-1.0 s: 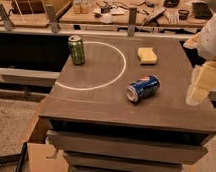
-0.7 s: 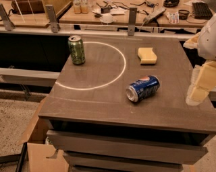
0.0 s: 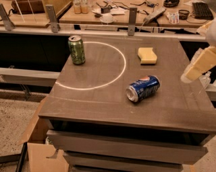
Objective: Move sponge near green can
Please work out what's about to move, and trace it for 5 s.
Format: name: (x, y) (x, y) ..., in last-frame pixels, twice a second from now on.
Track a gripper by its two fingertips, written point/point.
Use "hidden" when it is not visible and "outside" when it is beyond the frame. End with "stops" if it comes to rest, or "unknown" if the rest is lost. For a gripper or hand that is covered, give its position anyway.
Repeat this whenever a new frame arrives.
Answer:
yellow sponge: (147, 56) (147, 56) (147, 56) (147, 56) (147, 56) (147, 56) (147, 56) (147, 56) (147, 56) (145, 55) (143, 52)
robot gripper: (185, 80)/(185, 74) (179, 71)/(180, 65) (172, 71)/(175, 66) (170, 70)/(172, 65) (162, 68)/(165, 63) (153, 65)/(155, 60) (143, 62)/(146, 58) (139, 64)/(142, 58) (137, 66)/(141, 58) (137, 63)/(142, 55) (137, 59)/(141, 52)

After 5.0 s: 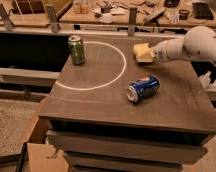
yellow sponge: (143, 52) (132, 46) (120, 44) (119, 48) (114, 51) (106, 58) (98, 60) (95, 60) (93, 61) (95, 62) (97, 63)
robot gripper: (137, 59)/(141, 52) (129, 54)/(133, 44) (120, 52)/(123, 42) (120, 55)/(121, 45) (115, 58)/(116, 48) (107, 65)/(108, 55) (99, 68)/(101, 57) (95, 68)/(98, 57) (93, 69)/(96, 58) (101, 63)/(103, 55) (109, 58)/(111, 52)

